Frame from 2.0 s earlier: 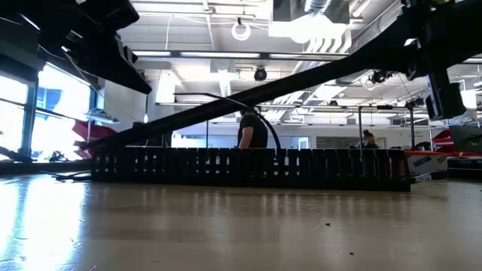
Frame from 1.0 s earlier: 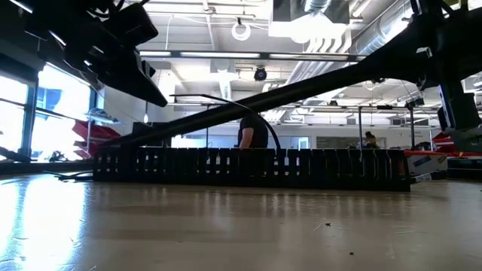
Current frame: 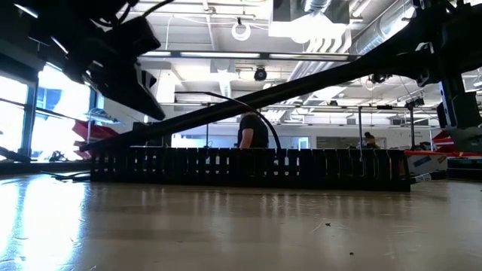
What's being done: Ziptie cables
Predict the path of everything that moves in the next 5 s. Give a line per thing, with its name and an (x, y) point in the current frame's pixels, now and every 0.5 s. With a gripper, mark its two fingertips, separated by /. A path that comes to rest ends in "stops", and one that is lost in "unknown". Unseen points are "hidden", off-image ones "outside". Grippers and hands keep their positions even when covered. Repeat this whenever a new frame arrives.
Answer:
black slotted cable duct: (251, 167) (251, 167) (251, 167) (251, 167) (251, 167) (251, 167) (251, 167) (252, 167) (257, 167) (261, 168) (266, 168)
long black duct cover: (258, 99) (260, 99) (259, 99) (259, 98) (263, 100) (262, 100) (263, 101) (264, 102) (270, 117) (275, 131) (280, 139)
black cable bundle: (246, 175) (246, 175) (246, 175) (246, 175) (246, 175) (246, 175) (246, 175) (247, 175) (252, 175) (258, 176) (263, 176)
robot's left gripper: (165, 116)/(165, 116) (173, 109)/(173, 109) (173, 104)/(173, 104) (171, 117)/(171, 117) (174, 114)/(174, 114) (173, 114)/(173, 114) (172, 116)/(172, 116) (166, 130)/(166, 130) (169, 148)/(169, 148) (169, 150)/(169, 150) (173, 160)/(173, 160)
robot's right gripper: (352, 67)/(352, 67) (353, 66)/(353, 66) (353, 66)/(353, 66) (353, 68)/(353, 68) (354, 72)/(354, 72) (353, 69)/(353, 69) (353, 71)/(353, 71) (354, 72)/(354, 72) (358, 88)/(358, 88) (367, 114)/(367, 114) (375, 129)/(375, 129)

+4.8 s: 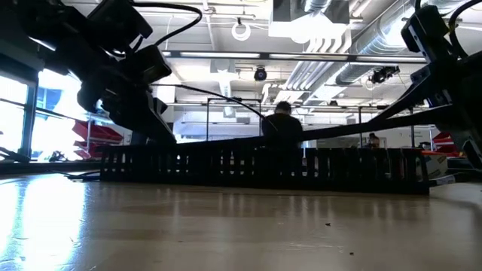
black slotted cable duct: (264, 168) (268, 168) (271, 166) (274, 164) (275, 165) (275, 167) (274, 169) (275, 169) (267, 168) stops
long black duct cover: (277, 138) (283, 140) (280, 139) (276, 139) (273, 140) (269, 142) (267, 144) (267, 144) (256, 143) stops
black zip tie: (242, 105) (242, 118) (252, 119) (261, 120) (250, 134) (225, 157) (210, 171) (210, 173) (239, 186) (247, 189) (250, 191)
black cable bundle: (261, 176) (266, 176) (269, 175) (272, 173) (274, 174) (274, 176) (274, 177) (275, 177) (267, 177) stops
robot's left gripper: (170, 153)/(170, 153) (174, 162)/(174, 162) (175, 161)/(175, 161) (177, 159)/(177, 159) (177, 160)/(177, 160) (177, 159)/(177, 159) (180, 156)/(180, 156) (179, 154)/(179, 154) (185, 142)/(185, 142) (243, 109)/(243, 109) (261, 173)/(261, 173)
robot's right gripper: (374, 128)/(374, 128) (376, 129)/(376, 129) (383, 123)/(395, 146) (384, 47)/(383, 85) outside (339, 35)/(341, 57) (319, 83)/(315, 103) (308, 166)/(298, 164) (308, 180)/(305, 176) stops

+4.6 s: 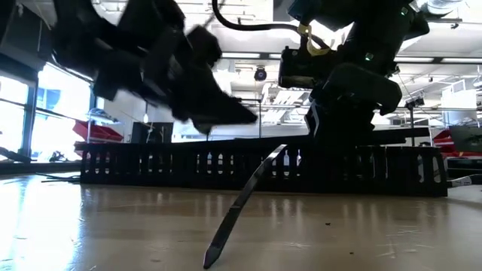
black zip tie: (247, 189) (251, 192) (255, 195) (247, 202) (235, 209) (273, 210) (317, 210) (335, 210) (338, 211) (348, 212) (365, 215)
black cable bundle: (264, 177) (266, 177) (268, 177) (266, 177) (261, 178) (259, 177) (261, 176) (266, 178) (268, 180) (263, 180) (254, 180)
robot's left gripper: (257, 121)/(257, 121) (261, 172)/(261, 172) (262, 172)/(262, 172) (273, 148)/(273, 148) (344, 154)/(344, 154) (339, 174)/(339, 174) (339, 176)/(339, 176) (342, 181)/(342, 181) (342, 182)/(342, 182) (343, 182)/(343, 182) (256, 66)/(256, 66)
robot's right gripper: (307, 180)/(303, 177) (309, 181)/(305, 177) (340, 172)/(326, 171) (367, 177)/(355, 175) (359, 176)/(348, 174) (382, 169)/(363, 167) (408, 155)/(385, 155) (448, 162)/(408, 158) (453, 129)/(401, 128) (407, 154)/(404, 156) (390, 125)/(390, 125)

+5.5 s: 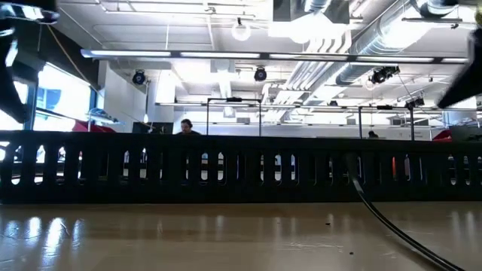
black slotted cable duct: (245, 170) (245, 170) (247, 170) (252, 170) (246, 170) (238, 170) (236, 170) (246, 170) (258, 169) (253, 169) (263, 170)
long black duct cover: (241, 142) (242, 142) (244, 142) (247, 143) (240, 143) (231, 143) (230, 143) (240, 143) (252, 144) (245, 144) (257, 144)
black zip tie: (382, 218) (380, 218) (381, 218) (386, 218) (392, 214) (395, 210) (395, 211) (394, 213) (383, 217) (360, 220) (339, 215)
black cable bundle: (245, 181) (245, 181) (247, 181) (251, 181) (246, 181) (238, 181) (236, 181) (245, 180) (257, 180) (252, 180) (262, 180)
robot's left gripper: (30, 116)/(30, 116) outside (76, 185)/(76, 185) (75, 170)/(75, 170) (71, 167)/(71, 167) (85, 165)/(85, 165) outside outside (62, 187)/(62, 187) (37, 169)/(37, 169) (88, 165)/(88, 165)
robot's right gripper: (437, 102)/(437, 102) outside (430, 182)/(430, 182) (441, 164)/(441, 164) outside (480, 194)/(480, 194) (479, 192)/(479, 192) (461, 176)/(461, 176) (462, 181)/(462, 181) (463, 180)/(463, 180) (469, 178)/(469, 178)

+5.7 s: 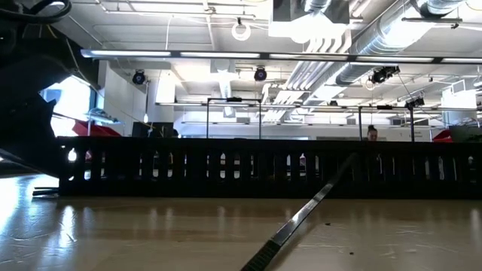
black slotted cable duct: (277, 170) (277, 170) (279, 170) (290, 170) (306, 169) (315, 169) (315, 166) (311, 163) (308, 162) (303, 169) (291, 169)
long black duct cover: (275, 145) (275, 145) (277, 145) (288, 145) (304, 145) (313, 146) (313, 143) (309, 140) (305, 141) (301, 147) (287, 147)
black zip tie: (309, 208) (309, 208) (305, 208) (280, 206) (245, 190) (226, 183) (223, 179) (220, 174) (218, 175) (221, 186) (220, 191)
black cable bundle: (276, 181) (276, 181) (277, 181) (288, 180) (305, 178) (313, 178) (313, 176) (310, 173) (306, 172) (302, 179) (289, 179)
robot's left gripper: (73, 174)/(73, 174) (68, 130)/(68, 130) (237, 70)/(237, 70) (328, 138)/(328, 138) (296, 164)/(296, 164) (284, 168)/(284, 168) (285, 168)/(285, 168) (284, 168)/(284, 168) (281, 167)/(281, 167) (282, 153)/(283, 153) (234, 72)/(234, 72)
robot's right gripper: outside outside outside outside outside outside outside outside/(463, 168) (472, 170)/(471, 170) outside/(476, 191) outside

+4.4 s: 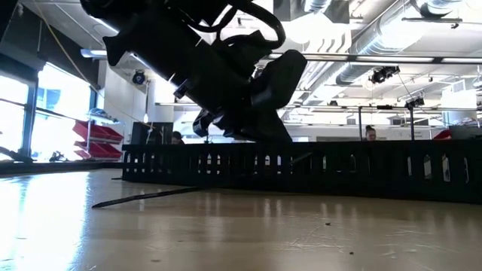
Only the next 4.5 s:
black slotted cable duct: (306, 169) (293, 169) (291, 169) (296, 169) (298, 169) (299, 169) (303, 169) (304, 169) (304, 169) (270, 167)
long black duct cover: (304, 147) (290, 147) (287, 147) (294, 146) (296, 146) (297, 147) (300, 147) (301, 148) (302, 148) (267, 150)
black zip tie: (221, 184) (220, 190) (220, 191) (237, 193) (242, 193) (244, 193) (258, 192) (263, 192) (262, 191) (237, 186)
black cable bundle: (304, 178) (292, 179) (289, 179) (295, 179) (297, 179) (298, 179) (301, 179) (302, 179) (303, 179) (270, 176)
robot's left gripper: (279, 164)/(279, 164) (268, 75)/(268, 75) (69, 110)/(69, 110) (90, 152)/(90, 152) (114, 155)/(114, 155) (91, 170)/(91, 170) (109, 181)/(109, 181) (101, 143)/(101, 143) (173, 109)/(173, 109) (161, 161)/(161, 161)
robot's right gripper: outside/(479, 190) outside/(480, 179) outside outside outside outside (476, 172)/(476, 172) outside (423, 125)/(423, 125) (362, 147)/(362, 147)

